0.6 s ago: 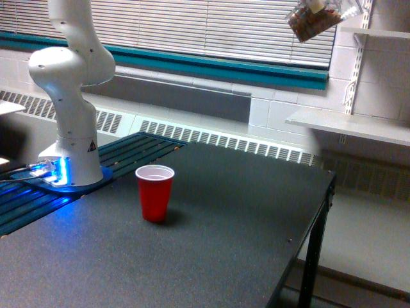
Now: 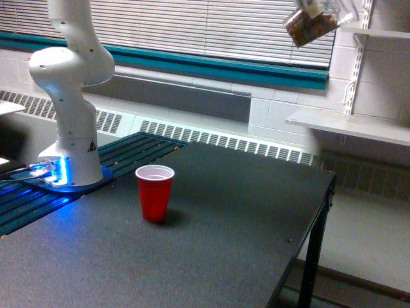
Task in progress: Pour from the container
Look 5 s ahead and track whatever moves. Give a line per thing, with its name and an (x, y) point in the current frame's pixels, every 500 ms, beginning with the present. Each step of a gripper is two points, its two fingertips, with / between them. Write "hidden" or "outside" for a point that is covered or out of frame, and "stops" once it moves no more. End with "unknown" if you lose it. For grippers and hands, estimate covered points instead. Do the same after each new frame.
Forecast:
clear plastic container with brown pieces: (320, 19) (288, 28) (257, 37) (227, 46) (205, 55) (178, 63) (167, 81) (161, 82) (153, 85) (149, 98) (147, 106)
gripper: (318, 23)/(318, 25) (296, 36)/(297, 37) (261, 40)/(262, 41) (226, 56)/(227, 57) (204, 64)/(205, 66) (176, 71)/(178, 72) (165, 88)/(167, 89) (159, 90)/(161, 90) (151, 93)/(153, 93) (145, 103)/(148, 103) (145, 114)/(147, 114)

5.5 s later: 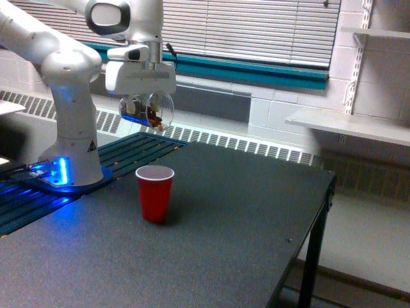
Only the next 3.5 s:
clear plastic container with brown pieces: (147, 108) (141, 111) (138, 114) (137, 118) stops
gripper: (144, 115)/(147, 115) (138, 114)/(140, 113) (135, 120)/(137, 120) (134, 125)/(137, 125) stops

